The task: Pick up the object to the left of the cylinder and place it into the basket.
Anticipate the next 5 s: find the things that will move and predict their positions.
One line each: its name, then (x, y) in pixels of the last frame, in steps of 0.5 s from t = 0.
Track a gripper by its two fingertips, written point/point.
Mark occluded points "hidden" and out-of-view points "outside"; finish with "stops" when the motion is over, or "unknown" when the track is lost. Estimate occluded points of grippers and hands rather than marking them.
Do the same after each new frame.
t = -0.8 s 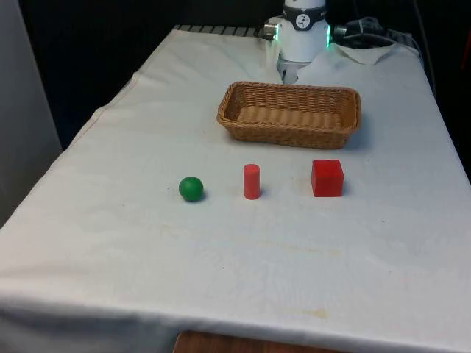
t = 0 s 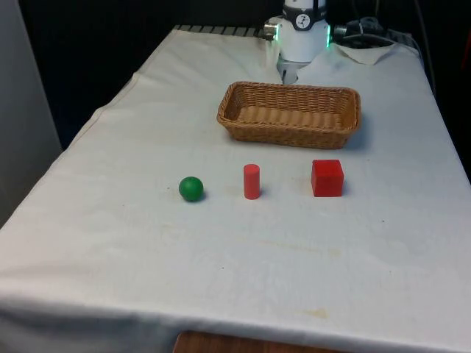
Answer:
red cube: (327, 178) (327, 178) (327, 178) (327, 178) (327, 178) (327, 178) (327, 178) (323, 178) (322, 172) (326, 144) (323, 123)
robot gripper: (315, 13)/(376, 15) (330, 48)/(392, 50) (330, 85)/(388, 87) (326, 116)/(382, 118) (308, 142)/(362, 142) (302, 160)/(354, 159) (299, 176)/(350, 174) (302, 181)/(343, 180) (305, 180)/(337, 179) (309, 154)/(341, 152) (306, 133)/(338, 130)

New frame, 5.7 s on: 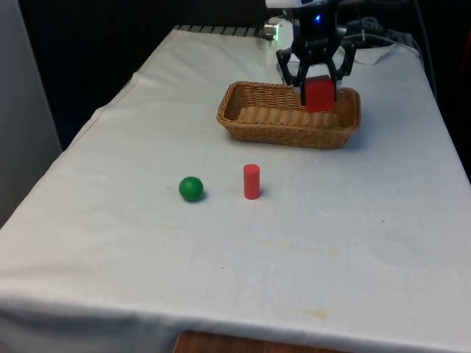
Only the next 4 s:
red cube: (319, 94) (311, 86) (304, 84) (297, 90) (290, 99) (284, 108) stops
robot gripper: (303, 104)/(335, 101) (295, 97)/(325, 93) (288, 94)/(317, 90) (281, 98)/(310, 94) (274, 105)/(304, 102) (266, 113)/(298, 110) (264, 110)/(300, 106) (262, 105)/(304, 101) (261, 102)/(306, 97)

